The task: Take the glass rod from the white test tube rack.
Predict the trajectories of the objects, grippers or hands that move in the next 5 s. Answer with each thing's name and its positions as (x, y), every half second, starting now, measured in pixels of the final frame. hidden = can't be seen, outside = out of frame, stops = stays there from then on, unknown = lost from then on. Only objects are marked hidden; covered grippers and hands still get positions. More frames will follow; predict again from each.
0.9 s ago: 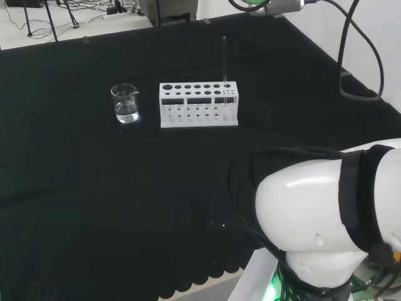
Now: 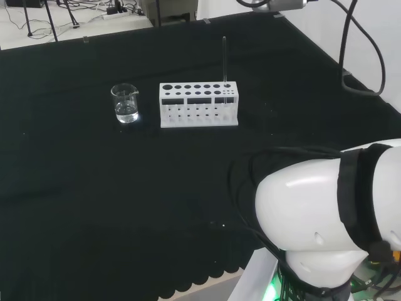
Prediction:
robot's hand: outside outside outside outside outside outside outside (222, 13) (221, 27) (221, 37) (230, 49)

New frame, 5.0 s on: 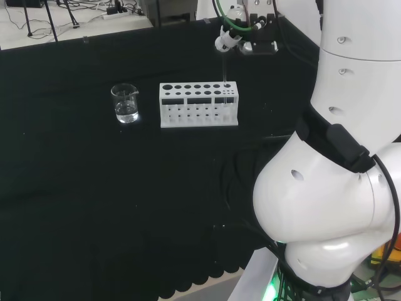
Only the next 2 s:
clear glass rod: (225, 77) (225, 77) (225, 77) (224, 77) (224, 57)
robot's hand: (230, 49) (227, 52) (228, 55) (220, 55) (224, 35)

